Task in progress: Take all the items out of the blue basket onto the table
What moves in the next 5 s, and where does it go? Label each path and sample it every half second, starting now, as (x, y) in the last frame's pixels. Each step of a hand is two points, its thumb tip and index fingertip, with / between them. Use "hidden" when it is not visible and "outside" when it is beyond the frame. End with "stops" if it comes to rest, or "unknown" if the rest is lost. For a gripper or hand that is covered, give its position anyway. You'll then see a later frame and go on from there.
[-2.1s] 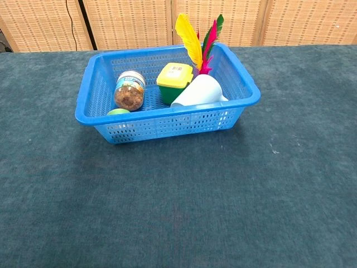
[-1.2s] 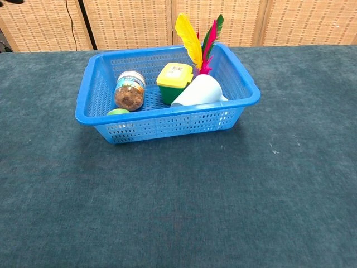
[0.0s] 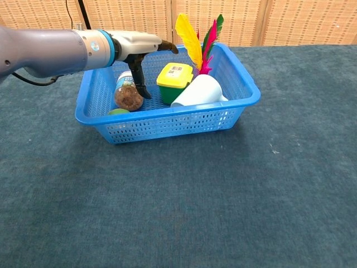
green box with yellow lid: (175, 83) (175, 83) (173, 85) (154, 52) (86, 19) (31, 48) (37, 88) (40, 89) stops
left robot hand: (150, 98)/(177, 52) (168, 104)/(197, 63) (181, 95)/(195, 75) (165, 61)/(176, 45) (98, 25)/(108, 7) (43, 54)/(52, 29) (54, 84)/(67, 39) (85, 75)/(105, 18) (117, 91)/(145, 38) (129, 105)/(156, 60) (131, 112)/(160, 70)

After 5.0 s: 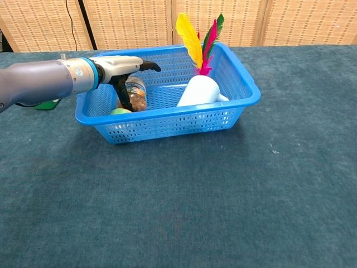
clear jar with blue label: (132, 93) (136, 85) (106, 36) (29, 68) (15, 118) (17, 128) stops
colourful feather shuttlecock: (202, 52) (202, 52) (202, 52) (202, 52) (202, 52) (202, 52) (202, 52) (202, 52) (197, 53) (192, 54) (210, 43)
left robot hand: (131, 112)/(160, 70) (141, 103)/(154, 78) (113, 52)/(121, 27) (37, 86)/(47, 60) (4, 107)/(25, 60) outside outside outside outside outside outside
right robot hand: outside outside outside outside outside outside (295, 29)/(298, 0) (242, 29)/(244, 2) (203, 46)/(205, 8) (186, 51)/(189, 13) (210, 28)/(208, 11)

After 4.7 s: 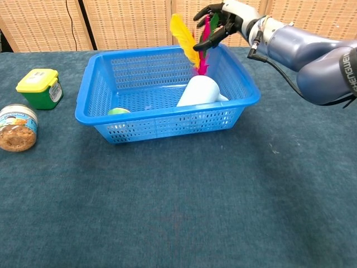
colourful feather shuttlecock: (198, 52) (218, 38) (244, 8) (282, 23) (310, 60) (330, 93) stops
pale blue cup with handle: (200, 98) (200, 98) (200, 98) (200, 98) (200, 98) (200, 98) (200, 98) (200, 98) (201, 98) (200, 93) (199, 52)
small green and brown cup: (120, 119) (120, 119) (120, 119) (120, 119) (120, 119) (120, 119) (120, 119) (120, 119) (121, 119) (135, 118) (160, 116)
blue plastic basket: (167, 93) (167, 93) (167, 93) (167, 93) (167, 93) (167, 93) (167, 93) (167, 93) (168, 93) (175, 92) (184, 91)
right robot hand: (194, 48)/(194, 19) (220, 15)/(216, 6) outside outside outside (234, 22)/(207, 2) (202, 76)/(165, 20) (215, 97)/(162, 58) (230, 106)/(171, 91) (220, 105)/(176, 97) (208, 69)/(172, 50)

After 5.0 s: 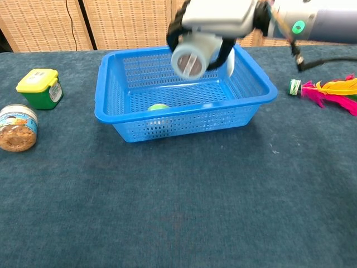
pale blue cup with handle: (199, 52) (287, 4) (317, 53) (315, 68) (319, 71) stops
small green and brown cup: (160, 116) (148, 117) (134, 119) (134, 119) (134, 119) (134, 119) (134, 119) (134, 119) (136, 120) (138, 122) (143, 113)
left robot hand: outside outside outside outside (0, 88)/(44, 10) (86, 79)/(128, 23) (131, 104)/(162, 66) (127, 115)/(157, 90) (127, 119)/(153, 105) (127, 121)/(150, 114) (134, 114)/(153, 101)
right robot hand: (208, 69)/(172, 50) (288, 19)/(261, 0) (317, 68)/(293, 42) (304, 56)/(268, 9) outside outside outside outside outside outside outside

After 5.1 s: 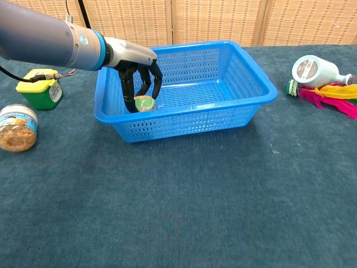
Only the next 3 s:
small green and brown cup: (144, 111) (138, 85) (63, 39) (44, 87) (48, 121) (56, 130) (56, 130)
left robot hand: (136, 113)/(154, 98) (132, 89)/(148, 70) (56, 44)/(73, 20) (36, 91)/(52, 69) (11, 92)/(33, 48) outside outside

